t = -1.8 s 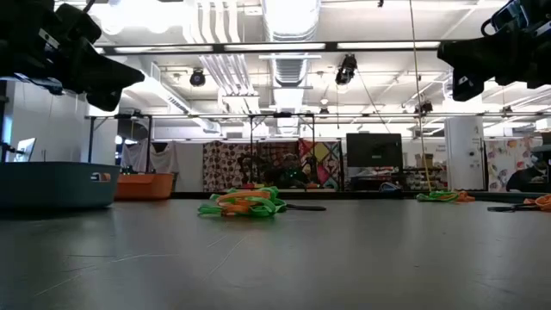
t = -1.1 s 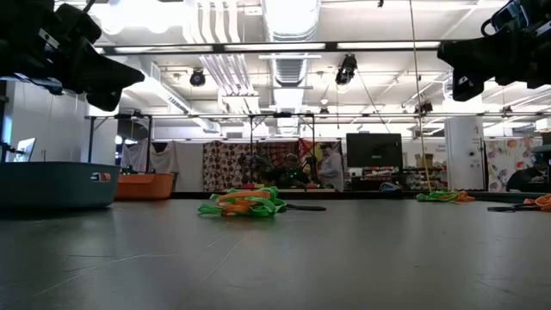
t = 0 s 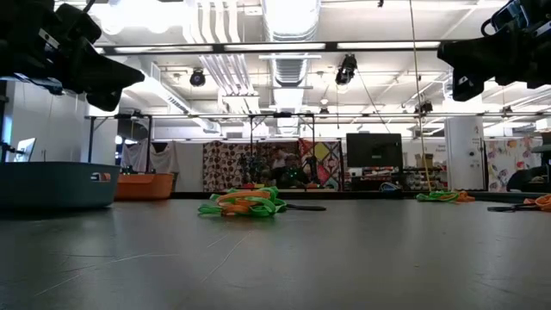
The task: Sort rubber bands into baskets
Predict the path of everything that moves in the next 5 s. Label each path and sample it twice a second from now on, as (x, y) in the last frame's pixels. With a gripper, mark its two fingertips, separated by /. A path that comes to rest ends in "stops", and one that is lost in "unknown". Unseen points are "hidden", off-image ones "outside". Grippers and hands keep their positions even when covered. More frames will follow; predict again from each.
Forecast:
green rubber band: (232, 197) (232, 197) (232, 197) (232, 197) (232, 197) (232, 197) (232, 197) (237, 193) (244, 187) (226, 164) (183, 136)
green rubber band: (256, 195) (256, 195) (256, 195) (256, 195) (256, 195) (256, 195) (256, 195) (258, 194) (261, 193) (248, 192) (223, 195)
green rubber band: (257, 204) (257, 204) (257, 204) (257, 204) (257, 204) (257, 204) (257, 204) (257, 203) (259, 201) (251, 199) (234, 202)
orange rubber band: (244, 196) (244, 196) (244, 196) (244, 196) (244, 196) (244, 196) (244, 196) (245, 194) (248, 191) (237, 190) (210, 200)
orange rubber band: (239, 201) (239, 201) (239, 201) (239, 201) (239, 201) (239, 201) (239, 201) (240, 199) (241, 195) (234, 193) (211, 201)
left gripper: (144, 78)/(141, 74) (148, 49)/(146, 45) (171, 45)/(170, 40) (217, 95)/(216, 90) (245, 127)/(246, 122) (238, 160)/(244, 151) (213, 194)/(218, 190) (219, 195)/(223, 192) (230, 185)/(233, 182) (213, 159)/(216, 157) (168, 130)/(172, 129)

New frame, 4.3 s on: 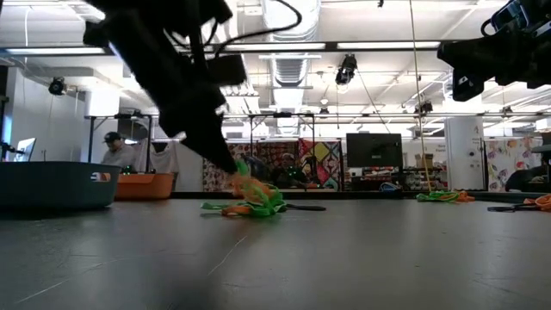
green rubber band: (245, 177) (203, 149) (160, 122) (98, 133) hidden hidden hidden hidden hidden hidden hidden
green rubber band: (260, 190) (235, 194) (209, 197) (202, 198) stops
green rubber band: (259, 197) (242, 200) (225, 203) (220, 204) stops
orange rubber band: (250, 185) (223, 195) (196, 206) (189, 208) stops
orange rubber band: (244, 189) (222, 197) (199, 205) (193, 207) stops
left gripper: (233, 173)/(237, 171) (189, 144)/(192, 142) (144, 115)/(148, 114) (89, 121)/(93, 120) (62, 162)/(66, 161) (55, 172)/(59, 171) (53, 168)/(58, 166) (107, 134)/(105, 128) (180, 129)/(182, 119) (177, 190)/(182, 185) (179, 208)/(187, 203)
right gripper: (437, 55)/(440, 50) (437, 55)/(440, 50) (437, 55)/(440, 50) (433, 45)/(436, 39) (431, 34)/(436, 28) (399, 49)/(403, 43) (354, 73)/(358, 67) (333, 89)/(337, 83) (336, 84)/(338, 78) (338, 92)/(337, 86) (337, 97)/(337, 92)

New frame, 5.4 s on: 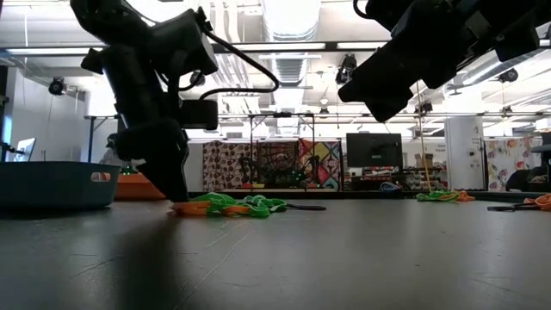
green rubber band: (205, 199) (150, 174) (95, 149) hidden hidden hidden hidden hidden hidden hidden hidden
green rubber band: (220, 204) (218, 204) (215, 204) (214, 204) (214, 204) (214, 204) (214, 204) (214, 204) (215, 205) (213, 190) (205, 132)
orange rubber band: (190, 208) (189, 208) (189, 208) (189, 208) (189, 208) (189, 208) (189, 208) (189, 208) (189, 208) (186, 207) (169, 208)
orange rubber band: (193, 207) (193, 207) (193, 207) (193, 207) (193, 207) (193, 207) (193, 207) (193, 207) (193, 206) (192, 193) (193, 145)
left gripper: (182, 207)/(186, 205) (125, 178)/(130, 177) (69, 149)/(74, 149) (50, 179)/(55, 179) (43, 197)/(48, 195) (54, 180)/(60, 178) (152, 112)/(154, 106) (208, 181)/(212, 177) (212, 198)/(217, 194) (204, 186)/(209, 183) (201, 129)/(204, 126)
right gripper: (339, 97)/(338, 92) (332, 98)/(331, 93) (325, 99)/(323, 93) (319, 90)/(318, 85) (318, 88)/(317, 83) (318, 88)/(317, 83) (319, 92)/(318, 86) (329, 107)/(326, 102) stops

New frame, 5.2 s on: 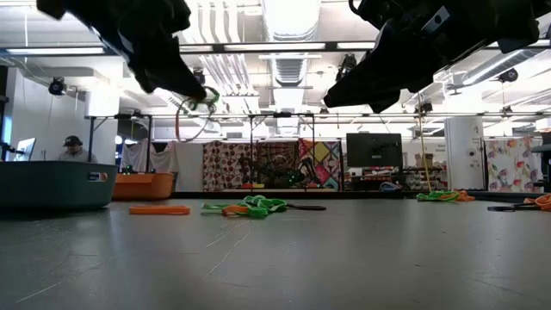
green rubber band: (200, 101) (240, 139) (253, 145) (243, 152) (237, 156) (243, 155) (240, 149) (242, 175) (250, 210) (263, 213) (261, 222)
orange rubber band: (194, 119) (231, 162) (244, 169) (235, 177) (218, 185) (198, 194) (202, 197) (212, 209) stops
left gripper: (202, 99)/(206, 96) (238, 140)/(240, 135) (256, 139)/(258, 134) (246, 145)/(249, 140) (226, 155)/(229, 151) (199, 170)/(202, 166) (199, 167)/(205, 162) (198, 174)/(206, 168) (224, 175)/(228, 168) (264, 193)/(268, 182) (282, 225)/(288, 216)
right gripper: (327, 106)/(325, 100) (318, 128)/(316, 122) (278, 139)/(278, 128) (253, 146)/(252, 138) (240, 148)/(238, 143) (239, 147)/(236, 141) (238, 143)/(234, 138) (243, 174)/(239, 168) (260, 213)/(252, 208) (285, 206)/(273, 203) (352, 195)/(329, 195)

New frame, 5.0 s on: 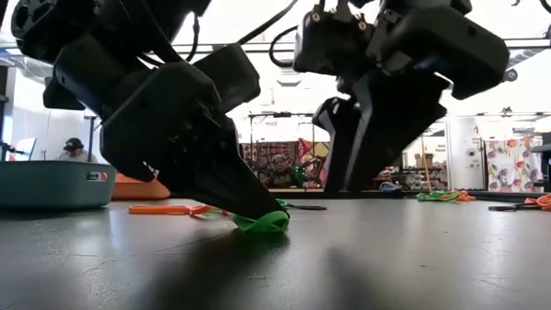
left gripper: (282, 225)/(288, 216) (257, 194)/(263, 187) (265, 231)/(275, 221) (188, 211)/(195, 205) (110, 192)/(116, 189) (52, 180)/(59, 178) (66, 191)/(84, 188) (84, 167)/(98, 163) (176, 94)/(182, 85) (251, 120)/(259, 110) (251, 181)/(262, 175)
right gripper: (352, 195)/(329, 195) (351, 188)/(327, 190) (347, 185)/(325, 189) (332, 182)/(311, 188) (317, 179)/(297, 186) (314, 178)/(291, 186) (351, 185)/(317, 193) (374, 177)/(339, 187) (398, 120)/(364, 141) (409, 123)/(376, 138) (412, 135)/(380, 149)

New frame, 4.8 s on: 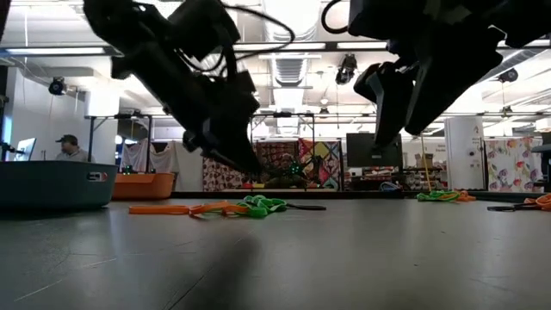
green rubber band: (257, 201) (257, 201) (258, 203) (255, 192) (208, 145) (81, 132) hidden hidden hidden hidden hidden
left gripper: (252, 177)/(263, 171) (250, 187)/(260, 182) (254, 198)/(263, 193) (252, 192)/(256, 189) (207, 135)/(211, 131) (79, 136)/(83, 133) (47, 182)/(51, 181) (45, 195)/(50, 194) (55, 189)/(62, 187) (57, 195)/(70, 192) (59, 195)/(74, 193)
right gripper: (412, 133)/(381, 148) (412, 137)/(380, 150) (404, 136)/(375, 147) (395, 137)/(369, 147) (388, 137)/(364, 145) (363, 129)/(346, 129) (364, 123)/(359, 114) (399, 150)/(397, 148) (401, 154)/(398, 153) (410, 162)/(405, 162) (428, 177)/(417, 182)

